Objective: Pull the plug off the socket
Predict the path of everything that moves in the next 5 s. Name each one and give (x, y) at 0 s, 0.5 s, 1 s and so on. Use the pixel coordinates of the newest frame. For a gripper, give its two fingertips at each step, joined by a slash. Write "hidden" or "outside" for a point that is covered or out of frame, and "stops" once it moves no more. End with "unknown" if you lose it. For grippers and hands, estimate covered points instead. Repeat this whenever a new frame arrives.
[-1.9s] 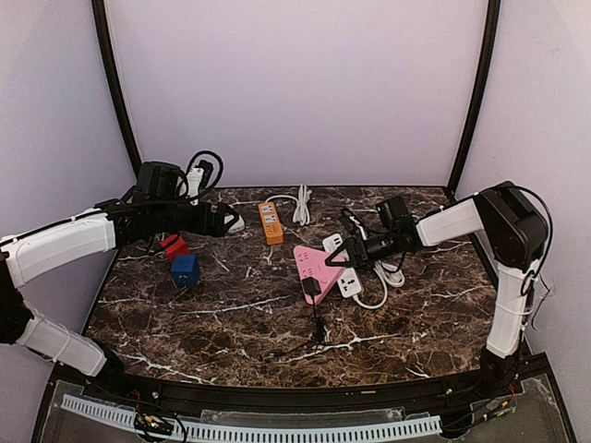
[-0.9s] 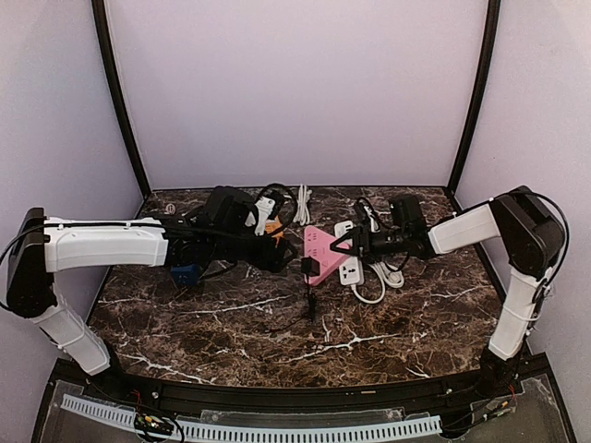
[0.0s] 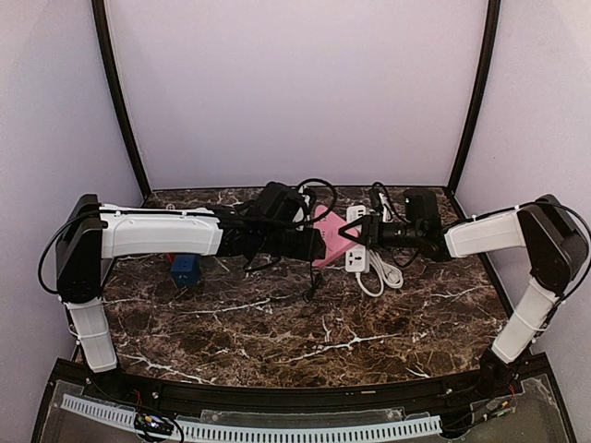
pink triangular socket: (333, 235) (336, 233) (339, 231) (348, 234) (356, 232) (358, 232) (356, 232) (349, 231) (343, 224) (337, 221) (331, 227)
black plug with cord: (318, 251) (320, 249) (323, 248) (310, 222) (279, 207) (235, 205) (224, 236) (222, 239) hidden hidden hidden
white power strip: (357, 239) (360, 237) (364, 234) (374, 237) (382, 234) (385, 235) (383, 235) (376, 234) (369, 229) (364, 227) (357, 233)
robot's left gripper: (309, 243)/(323, 245) (314, 244)/(322, 245) (314, 242)/(323, 243) (303, 216)/(312, 216) (274, 205)/(282, 204) (226, 200)/(234, 198) (217, 233)/(224, 230) (214, 242)/(230, 234) (230, 211)/(247, 201) (295, 238)/(302, 231) (316, 239)/(318, 233)
robot's right gripper: (341, 231)/(351, 237) (345, 229)/(355, 234) (347, 227)/(360, 231) (358, 230)/(374, 233) (364, 227)/(379, 231) (367, 228)/(381, 232) (366, 229)/(379, 233) (360, 229)/(372, 233) (355, 220)/(361, 226) (353, 219)/(354, 226) (345, 224)/(344, 232)

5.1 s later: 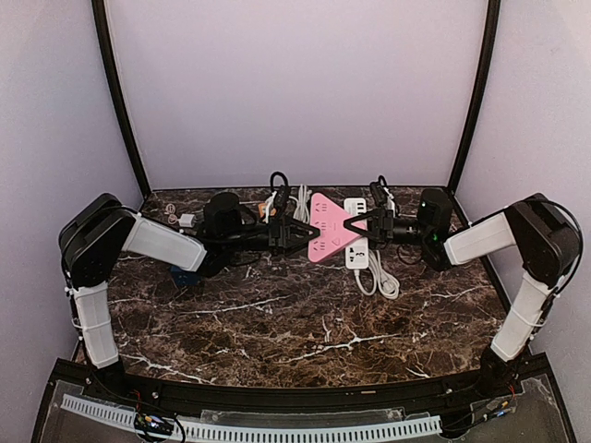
pink triangular socket: (331, 228) (331, 228) (331, 228) (331, 230) (330, 231) (330, 232) (330, 230) (337, 216) (329, 214) (301, 218) (292, 222)
white power strip: (356, 234) (356, 234) (356, 234) (356, 235) (356, 236) (356, 238) (356, 238) (357, 240) (370, 233) (404, 167) (368, 196)
robot's left gripper: (317, 239)/(319, 234) (319, 239)/(320, 235) (319, 239)/(319, 235) (319, 241)/(319, 237) (319, 242)/(319, 239) (318, 246)/(317, 243) (318, 243)/(317, 240) (325, 227)/(322, 224) (314, 222)/(315, 220) (287, 227)/(290, 225) (278, 231)/(282, 229)
robot's right gripper: (344, 225)/(344, 232) (344, 224)/(343, 232) (344, 224)/(343, 232) (345, 220)/(342, 231) (348, 217)/(346, 228) (353, 215)/(351, 222) (354, 213)/(352, 218) (353, 217)/(352, 221) (369, 214)/(370, 218) (404, 143)/(409, 146) (361, 182)/(366, 184)

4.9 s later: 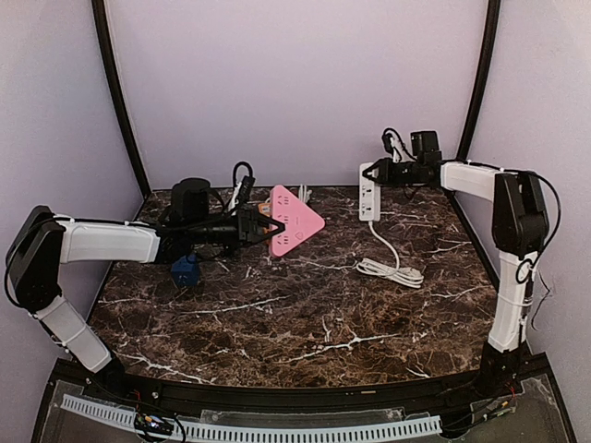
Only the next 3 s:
pink triangular socket: (293, 221) (287, 231) (282, 245) (275, 265) (278, 272) (277, 277) (274, 281)
white power strip: (369, 192) (357, 219) (353, 228) stops
robot's left gripper: (279, 230)/(283, 228) (274, 240)/(278, 238) (269, 251)/(273, 248) (261, 272)/(266, 269) (265, 282)/(269, 278) (257, 290)/(265, 283) (241, 280)/(265, 272)
robot's right gripper: (365, 174)/(371, 176) (351, 201)/(356, 204) (349, 202)/(361, 210) (357, 184)/(374, 193) (362, 195)/(377, 204) (363, 205)/(377, 213) (366, 211)/(380, 219)

